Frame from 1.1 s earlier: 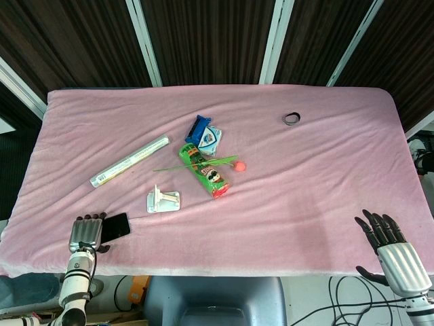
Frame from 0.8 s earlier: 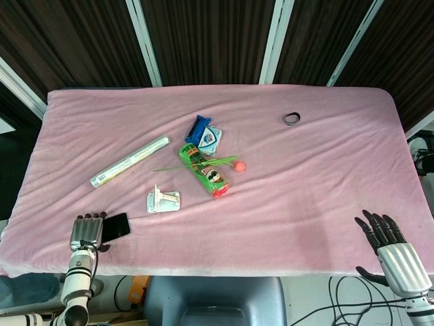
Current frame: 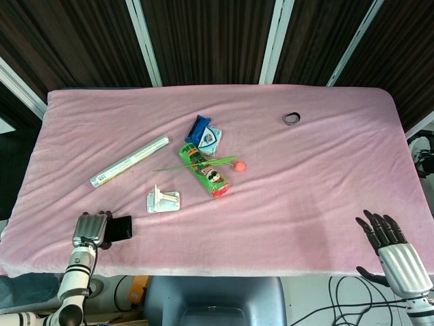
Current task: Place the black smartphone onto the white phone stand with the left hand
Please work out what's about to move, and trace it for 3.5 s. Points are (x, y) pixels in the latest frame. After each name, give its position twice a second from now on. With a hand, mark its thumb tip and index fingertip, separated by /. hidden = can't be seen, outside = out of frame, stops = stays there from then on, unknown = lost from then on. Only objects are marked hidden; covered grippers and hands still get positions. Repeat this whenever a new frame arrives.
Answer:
black smartphone: (111, 230) (116, 217) (132, 192) (149, 185) (156, 186) (160, 188) (159, 189) (157, 190)
left robot hand: (109, 244)/(108, 213) (118, 233)/(117, 203) (137, 210)/(134, 182) (153, 203)/(153, 177) (157, 203)/(157, 178) (159, 205)/(160, 181) stops

